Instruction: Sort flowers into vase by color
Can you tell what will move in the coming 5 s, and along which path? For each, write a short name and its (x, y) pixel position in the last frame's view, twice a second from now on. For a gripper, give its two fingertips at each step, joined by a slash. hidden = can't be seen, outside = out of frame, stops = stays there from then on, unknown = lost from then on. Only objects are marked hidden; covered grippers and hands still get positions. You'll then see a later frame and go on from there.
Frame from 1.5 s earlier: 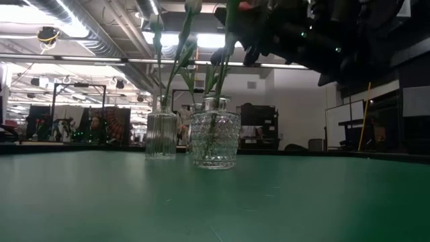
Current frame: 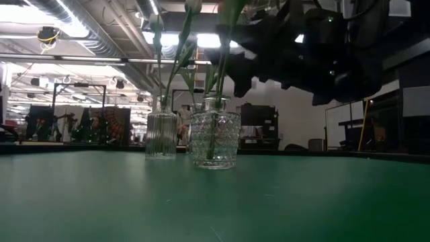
robot's left gripper: outside outside outside outside outside outside outside outside outside (72, 7)/outside (86, 36)/(67, 17)
robot's right gripper: (213, 30)/(205, 51) (240, 32)/(227, 52) (281, 6)/(266, 28) outside outside outside outside outside outside (350, 28)/(337, 32) (347, 44)/(335, 45)

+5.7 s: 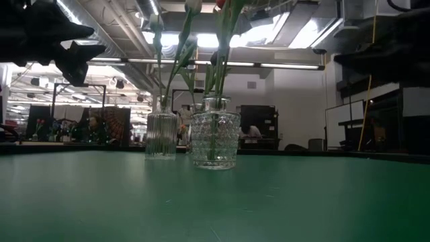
robot's left gripper: (104, 49)/(93, 34) (100, 46)/(88, 31) (99, 41)/(86, 25) (99, 40)/(87, 23) (104, 52)/(93, 37) stops
robot's right gripper: (344, 68)/(332, 65) (367, 51)/(345, 52) (424, 32)/(379, 39) (380, 58)/(355, 55) (375, 65)/(351, 60) stops

